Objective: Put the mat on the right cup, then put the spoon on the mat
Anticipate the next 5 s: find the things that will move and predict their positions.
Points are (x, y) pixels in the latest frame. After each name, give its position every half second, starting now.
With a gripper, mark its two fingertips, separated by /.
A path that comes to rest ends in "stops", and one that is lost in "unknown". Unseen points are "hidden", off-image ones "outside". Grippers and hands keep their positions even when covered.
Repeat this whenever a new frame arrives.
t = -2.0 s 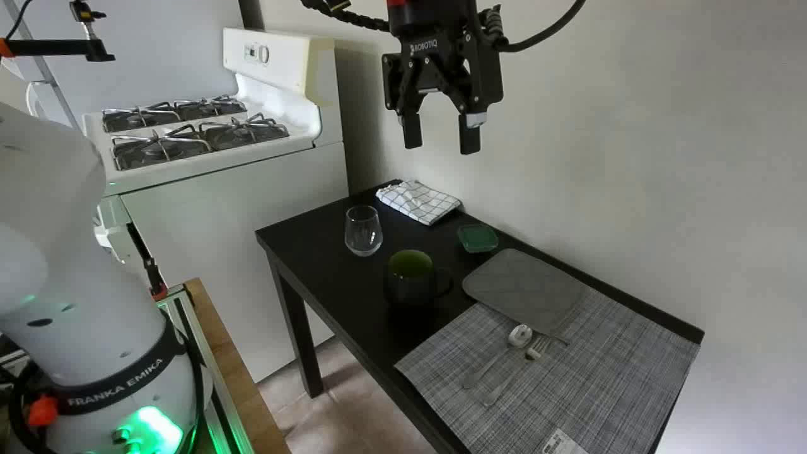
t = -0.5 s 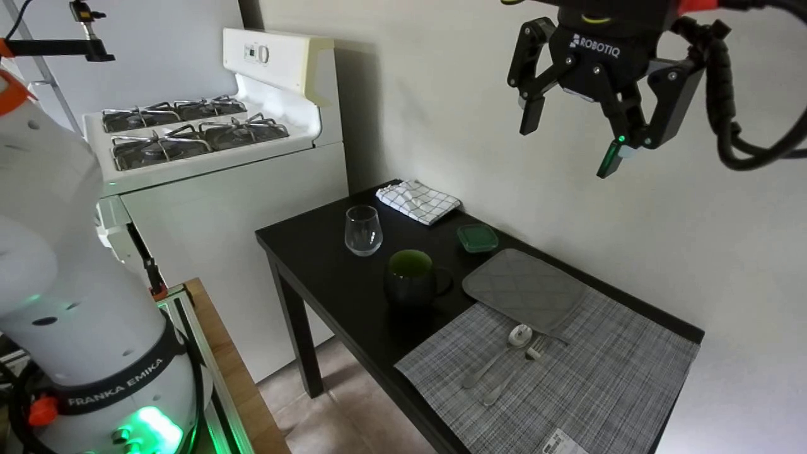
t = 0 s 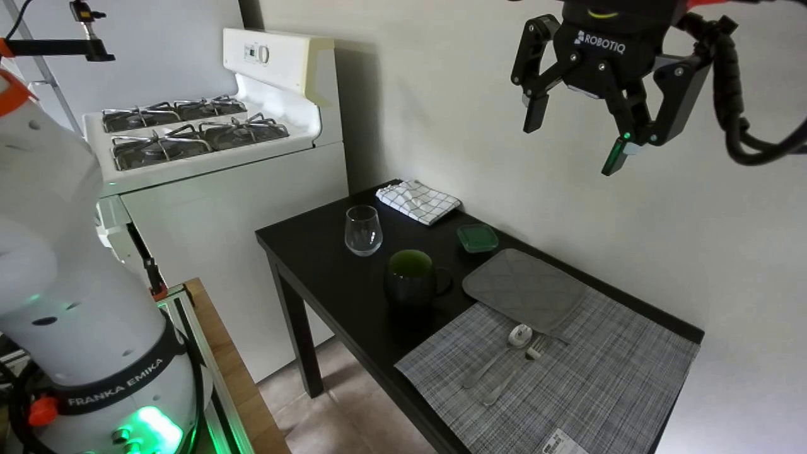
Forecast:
gripper: (610, 172)/(535, 135) (610, 172)/(535, 135) (610, 172)/(535, 135) (609, 174)/(535, 136) (579, 208)/(525, 169) (572, 250)/(526, 217) (576, 298)/(533, 264) (567, 330)/(526, 293) (565, 337)/(527, 300) (574, 338)/(534, 302) (568, 333)/(531, 300)

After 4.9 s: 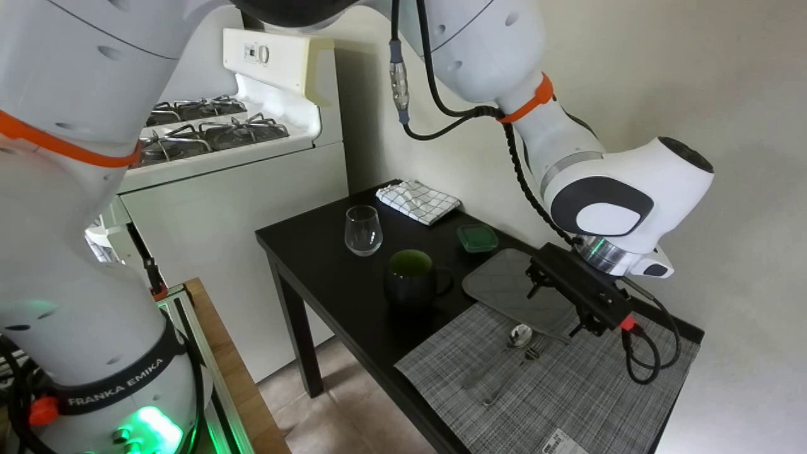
grey quilted mat: (523, 289) (523, 289) (526, 288) (534, 272) (543, 250) (545, 214) (500, 179) (419, 176) (383, 227) (387, 260) (396, 266)
gripper: (571, 334)/(532, 300) (557, 332)/(534, 312) (555, 324)/(552, 322) (561, 312)/(558, 310) (571, 247)/(568, 245) (561, 194)/(558, 191) (510, 149)/(507, 147) (427, 141)/(424, 138) (396, 201)/(393, 198) (414, 262)/(411, 259) (430, 276)/(428, 273)

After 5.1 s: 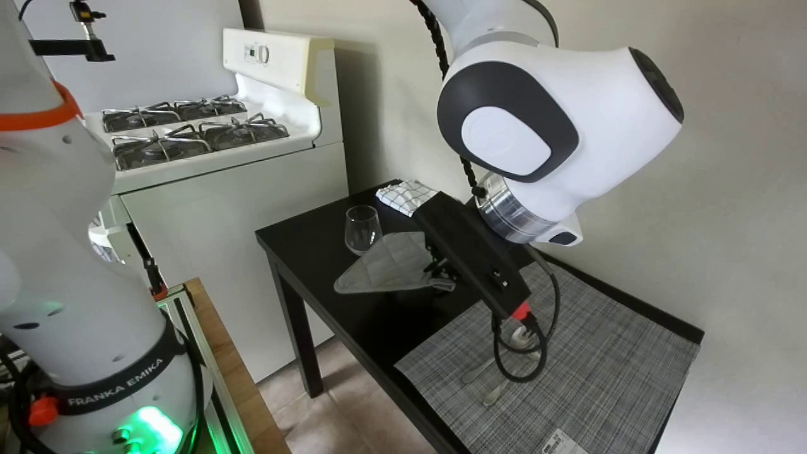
gripper: (432, 276)/(429, 273) (445, 283)/(443, 280) (439, 281)/(436, 279) (440, 291)/(434, 284) (466, 302)/(438, 272) (532, 332)/(481, 294) (553, 350)/(496, 315) (550, 368)/(496, 334) (531, 366)/(489, 331) (519, 354)/(489, 324) (524, 359)/(493, 327)

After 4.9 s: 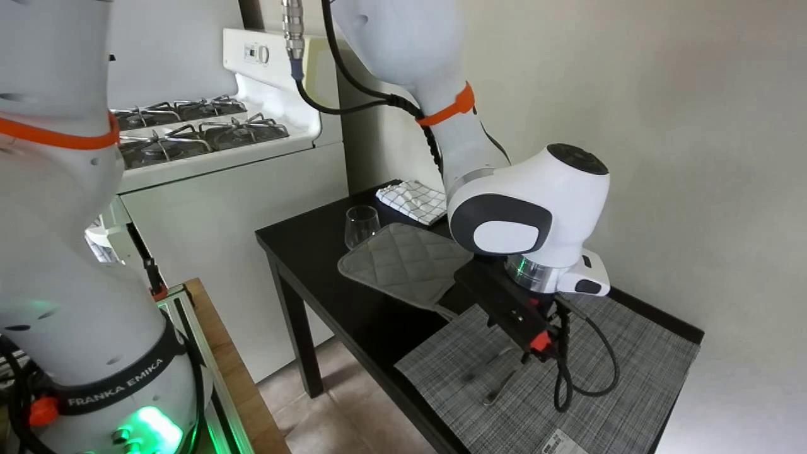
metal spoon: (503, 353) (503, 353) (503, 353) (502, 352) (502, 344) (528, 304) (513, 250) (459, 198) (413, 213) (407, 231) (408, 240)
gripper: (525, 359)/(493, 326) (521, 354)/(495, 327) (513, 351)/(495, 332) (507, 351)/(495, 338) (505, 345)/(502, 342) (534, 317)/(531, 314) (537, 239)/(534, 237) (464, 197)/(462, 195) (416, 213)/(414, 211) (415, 231)/(412, 229) (413, 242)/(411, 240)

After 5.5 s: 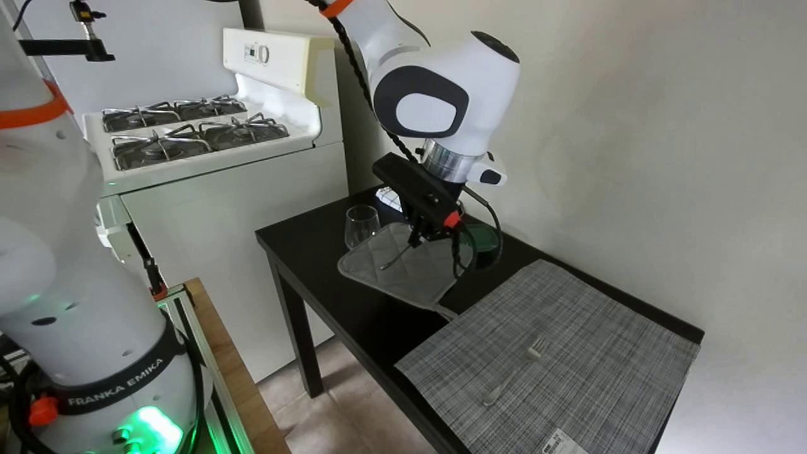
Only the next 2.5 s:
gripper: (415, 246)/(413, 244) (422, 251)/(409, 239) (438, 252)/(405, 226) (469, 217)/(424, 199) (475, 189)/(429, 174) (471, 178)/(426, 164)

